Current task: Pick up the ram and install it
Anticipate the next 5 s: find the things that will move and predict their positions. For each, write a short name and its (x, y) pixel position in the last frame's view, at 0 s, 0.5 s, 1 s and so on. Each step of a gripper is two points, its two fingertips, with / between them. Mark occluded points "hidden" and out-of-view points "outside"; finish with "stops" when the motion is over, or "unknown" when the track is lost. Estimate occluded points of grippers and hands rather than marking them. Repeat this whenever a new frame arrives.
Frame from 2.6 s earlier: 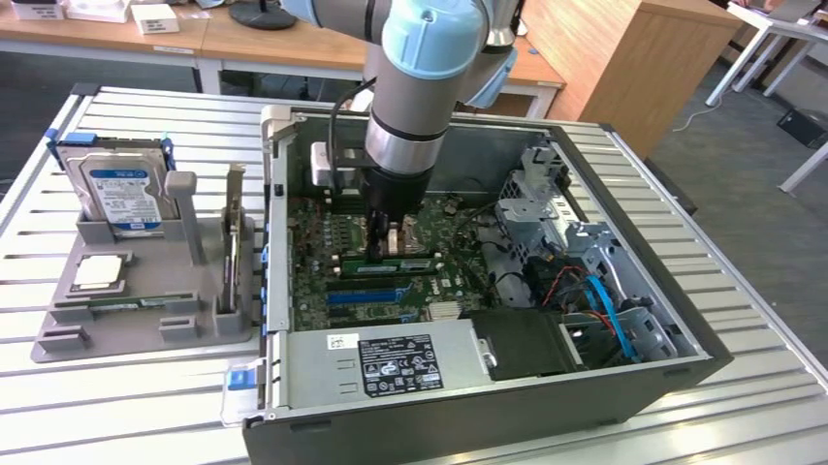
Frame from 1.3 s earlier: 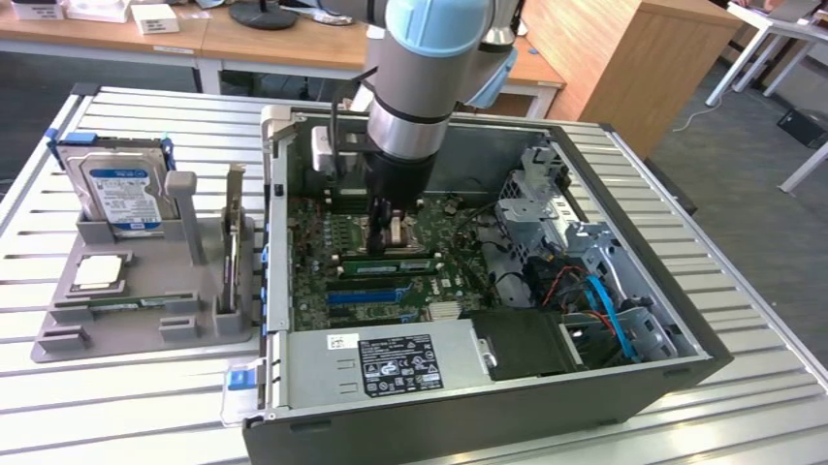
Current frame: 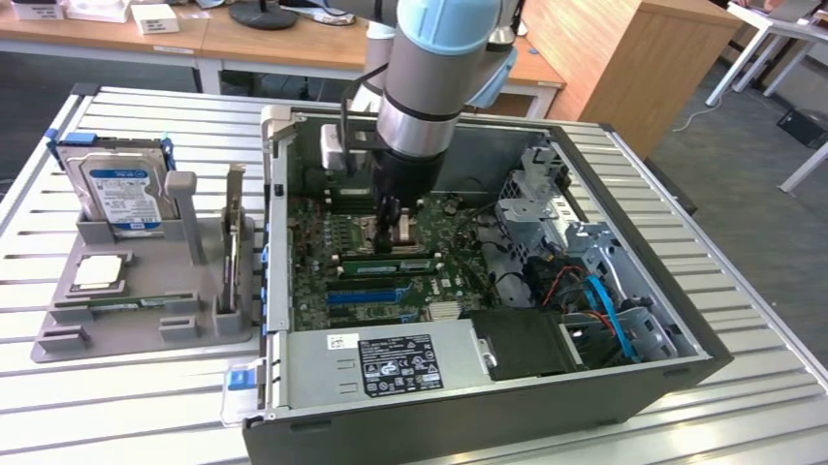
black robot gripper: (382, 253)/(382, 249) (391, 253)/(391, 249) (397, 253)/(397, 249) (399, 253)/(399, 249) stops

